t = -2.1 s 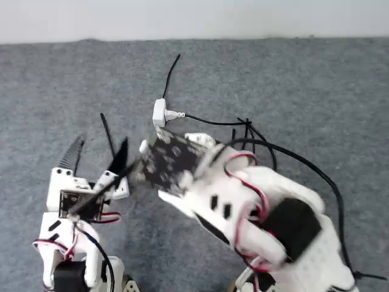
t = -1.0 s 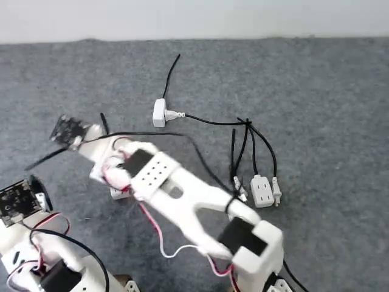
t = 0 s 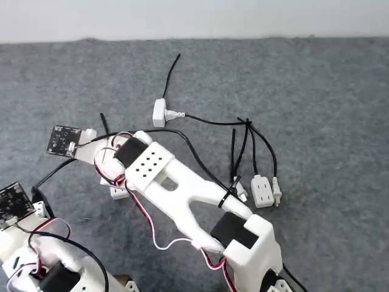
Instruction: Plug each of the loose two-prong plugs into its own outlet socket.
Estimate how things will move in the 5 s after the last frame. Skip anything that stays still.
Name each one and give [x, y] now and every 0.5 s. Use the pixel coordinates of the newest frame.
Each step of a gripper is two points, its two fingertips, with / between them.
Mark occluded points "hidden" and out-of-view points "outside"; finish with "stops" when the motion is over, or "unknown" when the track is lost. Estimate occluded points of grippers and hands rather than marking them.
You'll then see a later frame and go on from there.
white two-prong plug with black cord: [94, 161] [88, 135] [94, 142] [103, 157] [112, 170] [119, 176] [126, 183] [105, 160] [100, 153] [103, 161] [104, 171]
left gripper: [5, 198]/[33, 186] [17, 174]/[54, 161] [40, 158]/[79, 154] [66, 144]/[105, 151] [86, 134]/[126, 149] [84, 139]/[124, 147] [83, 144]/[122, 145] [11, 186]/[50, 171] [0, 195]/[11, 171] [0, 189]/[4, 164] [0, 186]/[0, 160]
right gripper: [108, 170]/[111, 159] [99, 144]/[105, 133] [105, 147]/[112, 135] [115, 158]/[122, 145] [124, 168]/[131, 154] [130, 174]/[138, 161] [137, 180]/[145, 167] [115, 166]/[120, 155] [112, 159]/[117, 148] [114, 167]/[117, 156] [115, 176]/[117, 165]

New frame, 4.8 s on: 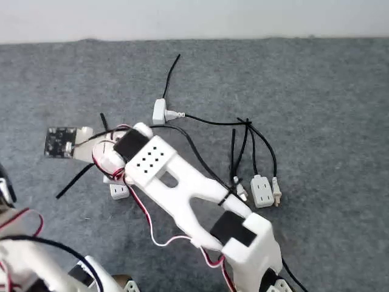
white two-prong plug with black cord: [105, 166] [103, 179] [101, 188] [99, 187] [98, 184] [98, 185] [101, 183] [103, 181] [103, 184] [105, 183] [108, 178]
left gripper: [0, 186]/[0, 159] [0, 186]/[0, 160] [0, 182]/[2, 159] [0, 167]/[9, 150] [0, 176]/[14, 157] [0, 181]/[16, 161] stops
right gripper: [115, 172]/[117, 161] [115, 182]/[116, 172] [115, 190]/[114, 180] [114, 188]/[112, 178] [113, 186]/[111, 176] [114, 186]/[111, 176] [117, 184]/[114, 174] [119, 183]/[116, 173] [119, 187]/[116, 175] [118, 186]/[115, 170] [115, 182]/[114, 159]

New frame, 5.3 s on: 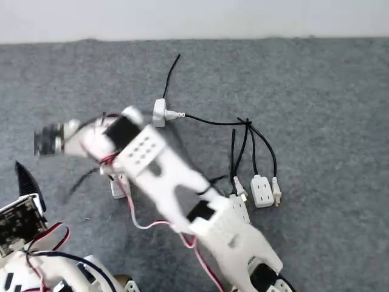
white two-prong plug with black cord: [109, 175] [109, 186] [109, 186] [108, 186] [107, 186] [96, 175] hidden hidden hidden hidden hidden
white outlet socket with black cord: [119, 176] [119, 176] [119, 176] [119, 176] [119, 176] [115, 176] hidden hidden hidden [10, 203] [10, 203]
left gripper: [0, 181]/[16, 161] [17, 149]/[58, 135] [61, 123]/[104, 122] [88, 156]/[130, 161] [115, 188]/[156, 200] [109, 180]/[149, 188] [94, 179]/[134, 187] [81, 176]/[121, 184] [77, 166]/[118, 173] [73, 156]/[116, 161] [86, 155]/[129, 160]
right gripper: [113, 180]/[113, 153] [157, 107]/[197, 47] [214, 116]/[274, 68] [234, 155]/[295, 113] [254, 193]/[317, 158] [255, 196]/[318, 162] [255, 196]/[317, 162] [255, 196]/[318, 163] [256, 196]/[319, 164] [256, 196]/[320, 165] [236, 194]/[284, 167]

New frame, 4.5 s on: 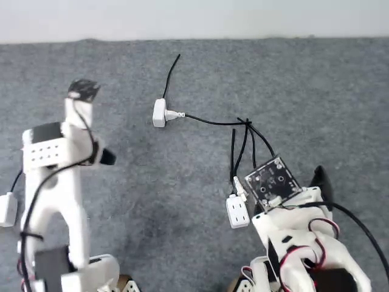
left gripper: [73, 155]/[115, 161] [87, 155]/[130, 160] [99, 156]/[142, 160] [99, 156]/[143, 160] [99, 156]/[143, 160] [99, 156]/[143, 160] [99, 156]/[143, 160] [99, 156]/[143, 160] [100, 156]/[144, 161] [103, 157]/[147, 163] [106, 156]/[149, 163]
right gripper: [257, 196]/[320, 165] [235, 194]/[281, 167] [218, 192]/[251, 169] [222, 192]/[251, 173] [226, 192]/[252, 176] [229, 192]/[252, 179] [233, 191]/[252, 181] [234, 192]/[250, 183] [234, 193]/[246, 186] [235, 194]/[246, 188] [231, 165]/[241, 159]

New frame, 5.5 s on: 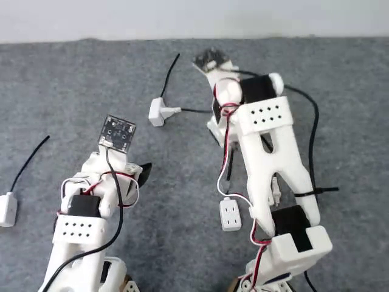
white two-prong plug with black cord: hidden hidden hidden [136, 113] [131, 127] [127, 141] [134, 159] [155, 176] [165, 180] [170, 179] [178, 183]
left gripper: [109, 156]/[152, 163] [126, 156]/[166, 175] [144, 156]/[181, 187] [159, 162]/[194, 201] [171, 179]/[206, 220] [183, 195]/[218, 238] [184, 199]/[218, 244] [185, 193]/[214, 237] [187, 190]/[213, 232] [185, 186]/[211, 229] [190, 195]/[217, 236]
right gripper: [226, 129]/[236, 122] [197, 132]/[207, 124] [168, 136]/[179, 126] [150, 143]/[161, 133] [148, 156]/[159, 145] [147, 170]/[156, 158] [156, 184]/[164, 172] [178, 198]/[185, 186] [185, 202]/[193, 191] [186, 202]/[193, 191] [194, 205]/[202, 195]

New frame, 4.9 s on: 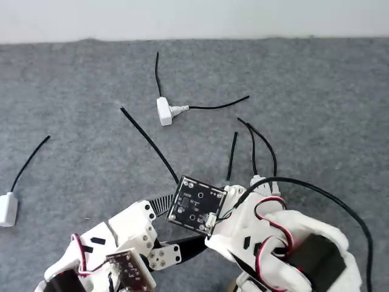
white two-prong plug with black cord: [177, 182] [182, 184] [188, 175] [194, 167] [177, 145] [159, 144] [150, 169] [147, 176] [149, 174] [151, 174] [153, 176]
left gripper: [190, 195]/[216, 235] [191, 196]/[218, 237] [190, 196]/[218, 236] [188, 196]/[218, 236] [193, 202]/[222, 240] [193, 202]/[220, 242] [185, 199]/[215, 240] [188, 206]/[219, 248] [183, 200]/[214, 243] [179, 196]/[210, 239] [177, 192]/[206, 237]
right gripper: [193, 205]/[201, 194] [196, 207]/[204, 197] [198, 200]/[207, 190] [201, 193]/[210, 184] [183, 173]/[193, 163] [167, 173]/[177, 162] [162, 194]/[170, 182] [159, 198]/[167, 186] [163, 196]/[170, 183] [165, 197]/[173, 184] [167, 200]/[175, 187]

